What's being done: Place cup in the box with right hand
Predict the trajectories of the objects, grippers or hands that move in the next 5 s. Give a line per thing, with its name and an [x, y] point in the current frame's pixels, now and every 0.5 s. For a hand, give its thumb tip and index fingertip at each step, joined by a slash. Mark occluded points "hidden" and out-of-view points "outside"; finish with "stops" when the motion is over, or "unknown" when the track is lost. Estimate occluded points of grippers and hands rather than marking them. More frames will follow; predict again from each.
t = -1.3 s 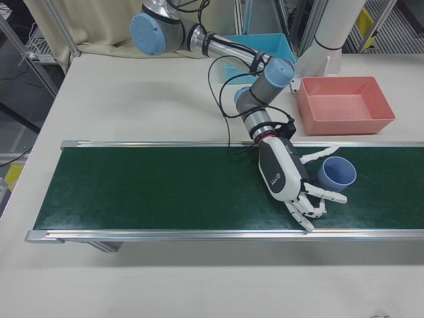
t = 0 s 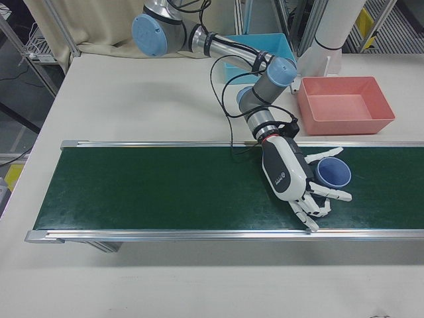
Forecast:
blue plastic cup: [329, 177] [330, 176] [342, 158] [363, 126] [365, 105] [366, 85] [363, 77] [357, 73] [354, 71] [353, 72] [351, 78]
five-fingered robot hand: [342, 148]/[351, 198] [339, 158]/[353, 193] [349, 145]/[368, 169] [368, 115]/[393, 131] [370, 94]/[394, 107] [370, 74]/[392, 85] [365, 67]/[387, 76] [360, 63]/[381, 72] [356, 62]/[377, 70] [355, 64]/[376, 72] [353, 69]/[373, 78]

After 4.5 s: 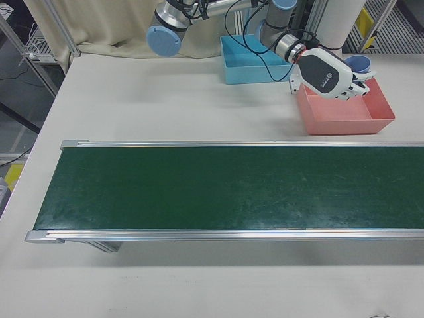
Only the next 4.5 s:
blue plastic cup: [352, 72] [351, 78] [349, 83] [345, 89] [332, 97] [319, 102] [312, 97] stops
five-fingered robot hand: [355, 64]/[376, 72] [353, 69]/[373, 78] [350, 74]/[370, 85] [349, 77]/[368, 90] [353, 67]/[374, 91] [355, 63]/[376, 88] [349, 74]/[365, 75] [296, 102]/[315, 106] [243, 129]/[264, 137] [201, 152]/[224, 162]

